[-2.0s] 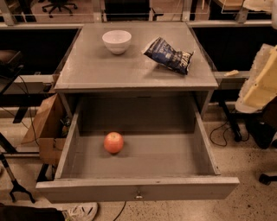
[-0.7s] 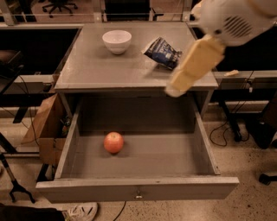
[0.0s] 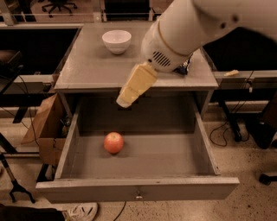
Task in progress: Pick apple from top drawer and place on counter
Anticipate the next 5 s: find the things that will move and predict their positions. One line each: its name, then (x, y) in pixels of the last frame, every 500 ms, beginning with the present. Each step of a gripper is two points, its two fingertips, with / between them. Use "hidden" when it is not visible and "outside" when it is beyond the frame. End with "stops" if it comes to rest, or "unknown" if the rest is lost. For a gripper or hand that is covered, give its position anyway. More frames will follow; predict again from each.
robot gripper: (122, 104)/(127, 92) (99, 106)/(105, 94) (87, 104)/(94, 93) (88, 107)/(95, 96) (92, 116)/(99, 106) (92, 136)/(101, 125) (92, 151)/(103, 139) (95, 156)/(106, 142) (95, 159)/(107, 145) (97, 154)/(106, 142) (99, 151)/(105, 141)

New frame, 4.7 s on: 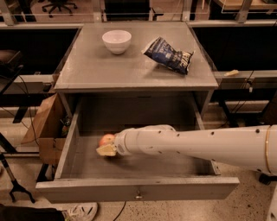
red apple: (109, 144) (109, 144) (111, 141) (120, 128) (129, 109) (132, 88) (127, 75) (120, 68) (116, 67) (114, 69) (114, 70)
robot gripper: (99, 151)/(105, 141) (99, 151)/(105, 141) (101, 148)/(108, 138) (110, 135)/(116, 125) (119, 117)/(125, 106) (122, 97)/(128, 85) (118, 84)/(123, 72) (110, 75)/(116, 64) (107, 74)/(112, 63) (105, 75)/(110, 65) (104, 76)/(110, 65)

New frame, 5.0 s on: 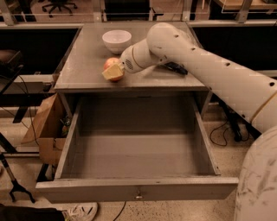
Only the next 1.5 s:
robot gripper: (104, 76)/(110, 65) (102, 78)/(110, 65) (99, 80)/(109, 65) (97, 82)/(109, 64)

